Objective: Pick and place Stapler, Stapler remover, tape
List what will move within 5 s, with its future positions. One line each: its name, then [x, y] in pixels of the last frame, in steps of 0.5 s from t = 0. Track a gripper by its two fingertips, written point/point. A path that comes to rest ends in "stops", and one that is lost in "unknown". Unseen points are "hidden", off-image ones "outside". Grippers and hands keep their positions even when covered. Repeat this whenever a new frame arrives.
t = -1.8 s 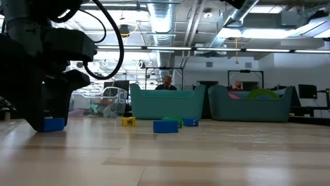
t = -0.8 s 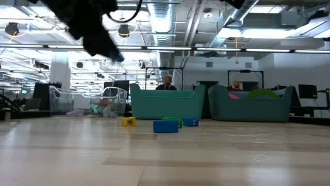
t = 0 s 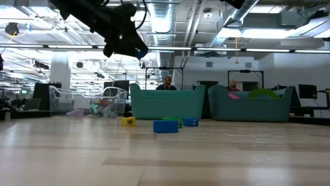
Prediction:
robot's left gripper: [143, 56]/[148, 50] [137, 63]/[143, 59] [143, 47]/[148, 44] [152, 71]/[157, 68] [152, 76]/[158, 73] [155, 69]/[163, 62] [152, 46]/[156, 37] [150, 45]/[151, 33] [142, 48]/[140, 34] [136, 70]/[133, 60] [131, 99]/[130, 95]
robot's right gripper: outside outside [219, 1]/[219, 1] [216, 9]/[216, 9] [212, 6]/[212, 6] [212, 5]/[212, 5] [210, 8]/[210, 8] [202, 30]/[202, 30] [203, 25]/[203, 30] [212, 23]/[211, 31] [218, 26]/[216, 33]

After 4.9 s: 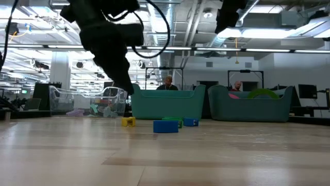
small yellow stapler: [128, 122] [128, 122] [128, 122] [129, 122] [133, 115] [141, 93] [149, 59] [151, 43] [153, 58] [155, 75] hidden
robot's left gripper: [133, 93]/[131, 89] [130, 108]/[129, 107] [129, 123]/[128, 125] [130, 123]/[129, 125] [132, 123]/[131, 124] [146, 86]/[148, 85] [148, 56]/[152, 52] [154, 42]/[158, 38] [154, 55]/[158, 51] [156, 79]/[161, 77] [155, 79]/[162, 76]
robot's right gripper: [218, 26]/[216, 33] [218, 27]/[216, 33] [215, 26]/[214, 32] [215, 26]/[213, 32] [215, 26]/[213, 32] [213, 25]/[211, 31] [210, 24]/[209, 29] [207, 24]/[207, 30] [200, 27]/[201, 32] [198, 29]/[200, 34] [198, 29]/[200, 33]

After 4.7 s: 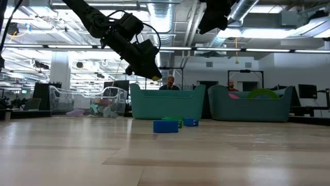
robot's left gripper: [156, 79]/[161, 77] [155, 78]/[163, 75] [160, 51]/[166, 45] [159, 20]/[163, 8] outside outside outside outside outside outside outside
robot's right gripper: [198, 29]/[200, 33] [199, 29]/[200, 34] [199, 26]/[199, 31] [202, 25]/[200, 35] [204, 40]/[199, 49] [200, 55]/[196, 62] [203, 46]/[198, 55] [199, 31]/[194, 42] [185, 67]/[179, 73] [191, 81]/[184, 88] [191, 92]/[183, 95]

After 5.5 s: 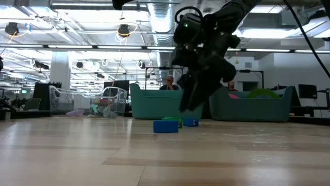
small blue stapler: [191, 122] [190, 120] [190, 117] [187, 110] [172, 84] [175, 77] [183, 79] hidden hidden hidden hidden
robot's left gripper: outside outside outside outside outside outside outside outside outside [137, 7]/outside [137, 6]/outside
robot's right gripper: [188, 110]/[180, 112] [191, 125]/[182, 125] [191, 124]/[185, 125] [187, 113]/[182, 114] [168, 80]/[166, 82] [173, 76]/[174, 78] [180, 79]/[181, 80] [179, 78]/[181, 80] [183, 65]/[184, 70] [193, 24]/[192, 33] [208, 16]/[204, 29]

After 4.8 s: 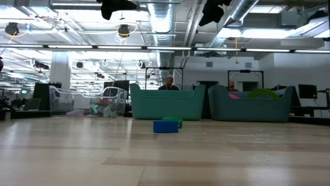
small blue stapler: hidden hidden hidden hidden hidden hidden hidden hidden [329, 115] [282, 80] [230, 52]
robot's left gripper: [137, 6]/outside [137, 6]/outside [137, 6]/outside [137, 6]/outside [137, 7]/outside [136, 13]/[137, 4] [135, 18]/[136, 9] [135, 16]/[136, 8] [136, 16]/[137, 7] [138, 6]/outside [139, 3]/outside
robot's right gripper: [203, 13]/[199, 25] [223, 20]/[217, 35] [245, 4]/[240, 27] [311, 45]/[292, 64] outside outside outside outside outside [272, 79]/[272, 81] [223, 51]/[225, 54]

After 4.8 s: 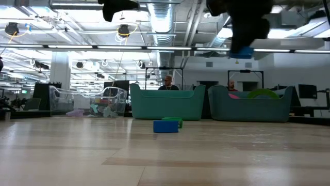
small blue stapler: [241, 53] [216, 53] [204, 56] [191, 58] [191, 56] [188, 70] [185, 86] hidden hidden hidden hidden
robot's left gripper: [139, 5]/outside [137, 3]/outside [128, 2]/outside stops
robot's right gripper: [234, 55]/[236, 59] [208, 54]/[210, 57] [187, 57]/[189, 59] [186, 58]/[189, 60] [188, 51]/[189, 53] [182, 67]/[184, 68] [180, 86]/[182, 87] [172, 81]/[176, 83] [168, 72]/[174, 78] [170, 35]/[171, 43] [176, 31]/[174, 41]

